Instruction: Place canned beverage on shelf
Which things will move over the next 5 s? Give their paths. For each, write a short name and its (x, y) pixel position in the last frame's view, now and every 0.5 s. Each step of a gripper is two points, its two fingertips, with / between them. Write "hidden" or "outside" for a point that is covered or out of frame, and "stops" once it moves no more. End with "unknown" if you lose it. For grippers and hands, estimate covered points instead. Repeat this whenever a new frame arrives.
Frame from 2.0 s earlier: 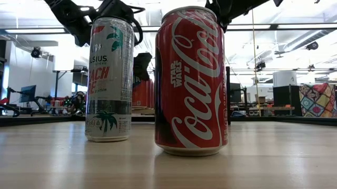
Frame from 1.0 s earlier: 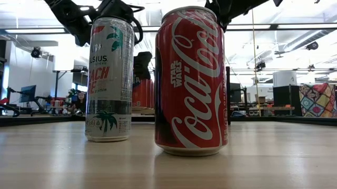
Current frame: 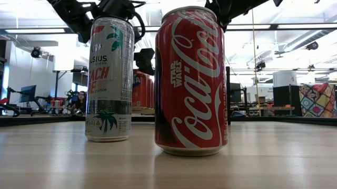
robot's left gripper: (135, 71)/(152, 72) (135, 56)/(151, 57) (118, 51)/(126, 55) (115, 66)/(115, 67) (124, 74)/(125, 74) (128, 85)/(128, 85) (127, 86)/(127, 86) (125, 86)/(125, 86) (125, 83)/(125, 83) (125, 61)/(125, 61) (125, 44)/(125, 44)
robot's right gripper: (185, 29)/(185, 29) (185, 29)/(185, 29) (184, 27)/(184, 27) (180, 16)/(180, 16) (181, 21)/(181, 21) (182, 23)/(182, 23) (182, 25)/(182, 25) (182, 26)/(182, 26) (182, 25)/(182, 25) (182, 24)/(182, 24) (182, 20)/(182, 20)

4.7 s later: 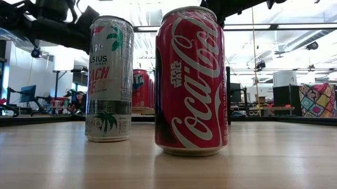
robot's left gripper: (125, 51)/(125, 51) (124, 35)/(124, 35) (123, 8)/(123, 8) outside outside (116, 0)/(116, 0) (119, 8)/(119, 8) stops
robot's right gripper: (182, 23)/(182, 23) (178, 4)/(178, 4) outside (184, 7)/(185, 7) (201, 40)/(202, 40) (210, 68)/(210, 68) (207, 69)/(207, 69) (204, 68)/(204, 68) (202, 72)/(202, 72) (204, 73)/(204, 73) (204, 72)/(205, 72)

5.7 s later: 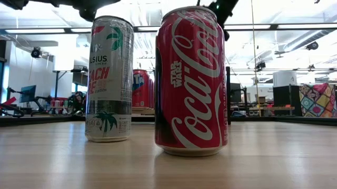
white Celsius Peach Vibe can: (110, 79) (110, 79) (110, 79) (110, 79) (110, 79) (110, 79) (110, 79) (110, 79) (110, 77) (110, 61) (110, 49)
robot's left gripper: outside outside outside outside outside (72, 11)/(61, 5) (97, 49)/(80, 42) (109, 64)/(104, 64) (115, 62)/(118, 64) (113, 34)/(113, 30) outside
robot's right gripper: (196, 50)/(196, 50) (184, 31)/(184, 31) (177, 10)/(177, 10) (159, 5)/(159, 5) (153, 9)/(153, 9) outside outside outside outside outside outside

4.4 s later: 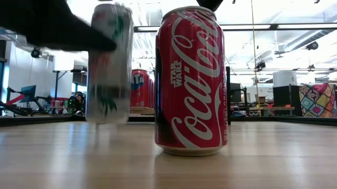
white Celsius Peach Vibe can: (110, 64) (110, 52) (111, 40) (111, 28) (116, 29) (121, 30) (118, 25) (115, 23) (112, 25) (108, 26) (106, 28)
robot's left gripper: (115, 48)/(116, 46) outside (102, 5)/(95, 2) (114, 14)/(112, 12) (120, 20)/(122, 19) (111, 8)/(116, 8) outside outside (87, 11)/(82, 0) (93, 14)/(90, 4) (107, 17)/(104, 5)
robot's right gripper: outside outside outside outside (107, 1)/(120, 16) (114, 5)/(123, 13) (121, 2)/(128, 12) (107, 1)/(112, 12) outside/(104, 7) stops

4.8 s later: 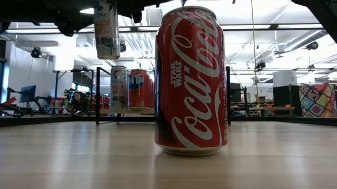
white Celsius Peach Vibe can: (106, 27) (107, 29) (106, 32) (104, 40) (105, 47) (105, 54) (106, 60) (107, 62) (108, 64) (109, 68) (110, 69)
robot's left gripper: (101, 17)/(99, 7) (110, 20)/(109, 12) (110, 22)/(109, 16) (106, 33)/(110, 28) (108, 44)/(113, 39) (107, 50)/(113, 46) (107, 52)/(113, 48) (109, 52)/(115, 48) (110, 56)/(116, 52) (111, 59)/(117, 56) (111, 62)/(118, 60)
robot's right gripper: outside/(103, 5) outside/(103, 8) outside/(104, 9) outside/(116, 3) outside/(133, 2) outside outside/(145, 0) outside outside/(150, 0) outside/(150, 3) outside/(150, 3)

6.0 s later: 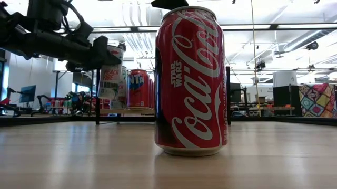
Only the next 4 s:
white Celsius Peach Vibe can: (111, 72) (112, 74) (113, 76) (113, 78) (112, 80) (106, 86) (107, 85) (109, 84) (110, 83)
robot's left gripper: (111, 64)/(120, 61) (112, 67)/(121, 64) (113, 69)/(122, 67) (113, 70)/(123, 68) (113, 70)/(123, 68) (113, 69)/(124, 67) (115, 67)/(124, 65) (116, 64)/(126, 62) (116, 62)/(126, 60)

